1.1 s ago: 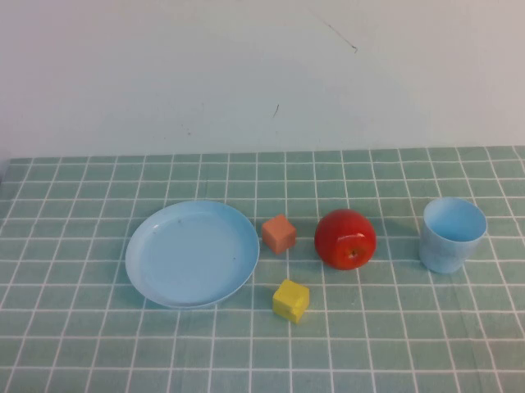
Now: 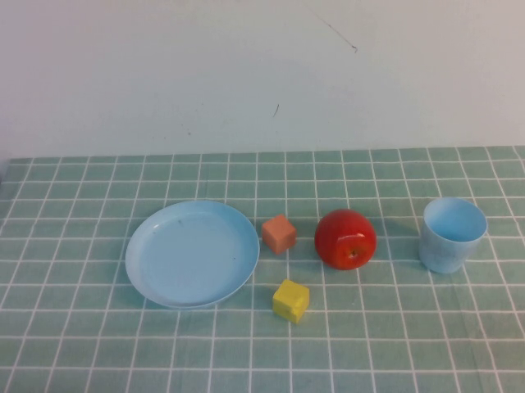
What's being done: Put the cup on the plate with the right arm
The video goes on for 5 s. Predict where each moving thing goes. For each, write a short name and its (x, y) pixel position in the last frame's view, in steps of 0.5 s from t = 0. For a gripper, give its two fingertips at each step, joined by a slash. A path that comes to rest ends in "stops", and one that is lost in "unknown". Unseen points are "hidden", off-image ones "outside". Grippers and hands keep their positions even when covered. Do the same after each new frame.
light blue cup: (452, 234) (452, 234) (452, 234) (452, 234) (452, 234) (452, 234) (452, 234) (434, 186) (347, 181) (223, 226) (217, 232)
robot's right gripper: outside outside outside outside outside (508, 136)/outside (462, 209)/(485, 200) (453, 211)/(455, 211) (312, 112)/(313, 111) (231, 213)/(232, 212) (217, 194)/(224, 185)

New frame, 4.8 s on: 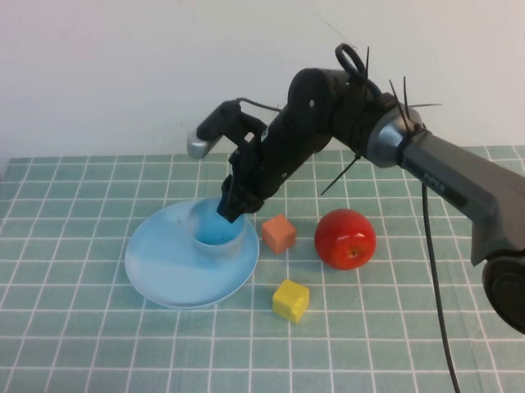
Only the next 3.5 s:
robot's right gripper: (225, 212)/(230, 205) (242, 116)/(242, 116) outside outside outside outside outside outside

